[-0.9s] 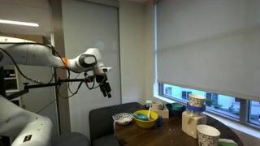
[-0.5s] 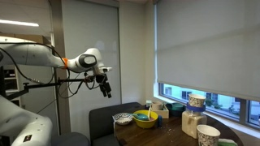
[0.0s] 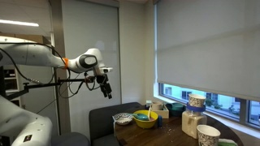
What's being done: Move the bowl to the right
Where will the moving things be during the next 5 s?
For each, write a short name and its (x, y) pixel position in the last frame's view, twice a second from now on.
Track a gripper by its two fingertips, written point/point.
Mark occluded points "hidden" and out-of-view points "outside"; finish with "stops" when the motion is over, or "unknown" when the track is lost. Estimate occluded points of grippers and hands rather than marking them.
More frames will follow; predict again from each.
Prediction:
patterned paper bowl: (123, 118) (123, 118) (123, 118) (123, 118) (123, 118) (120, 118) (115, 113) (114, 99) (116, 98) (126, 99) (143, 111)
gripper: (111, 98)/(107, 97) (114, 111)/(110, 106) (117, 119)/(115, 110) (120, 122)/(118, 113) (121, 126)/(120, 120) (121, 124)/(121, 123) (116, 115)/(116, 115) (115, 100)/(115, 100) (113, 101)/(113, 101) (124, 101)/(124, 101) (141, 114)/(141, 113)

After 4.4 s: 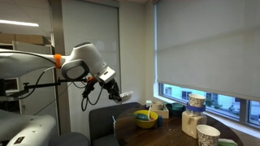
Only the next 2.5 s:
patterned paper bowl: (123, 97) (140, 108) (157, 120) (172, 130) (173, 139) (171, 142)
gripper: (121, 101)/(121, 100) (138, 109)/(139, 109) (149, 130)/(149, 130) (162, 136)/(163, 136) (167, 136)/(169, 133) (157, 131)/(161, 119)

